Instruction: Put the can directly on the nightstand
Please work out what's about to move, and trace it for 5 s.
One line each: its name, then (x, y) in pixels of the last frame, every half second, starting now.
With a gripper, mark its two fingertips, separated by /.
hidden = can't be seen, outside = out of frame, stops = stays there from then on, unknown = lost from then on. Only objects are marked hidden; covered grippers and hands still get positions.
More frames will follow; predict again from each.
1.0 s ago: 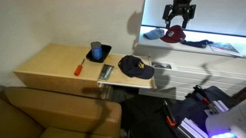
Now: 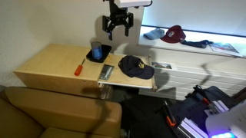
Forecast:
can with blue label: (96, 51) (96, 51) (96, 51) (96, 51) (96, 51) (96, 51) (96, 51) (96, 50) (96, 48) (88, 44) (84, 46)
gripper: (126, 35)/(111, 39) (128, 38)/(114, 43) (119, 50)/(106, 52) (110, 47)/(96, 48) (106, 46)/(93, 48) (103, 46)/(91, 48) (102, 45)/(90, 47) (101, 46)/(92, 47) (102, 45)/(92, 46) (94, 39)/(83, 39) (90, 41)/(78, 42)

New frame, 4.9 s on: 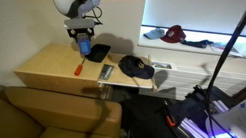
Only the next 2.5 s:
can with blue label: (84, 45) (87, 54) (89, 63) (89, 64) (88, 65) (88, 66)
gripper: (90, 40)/(78, 41) (92, 46)/(80, 48) (95, 58)/(83, 60) (91, 60)/(79, 63) (94, 60)/(80, 64) (92, 43)/(77, 43)

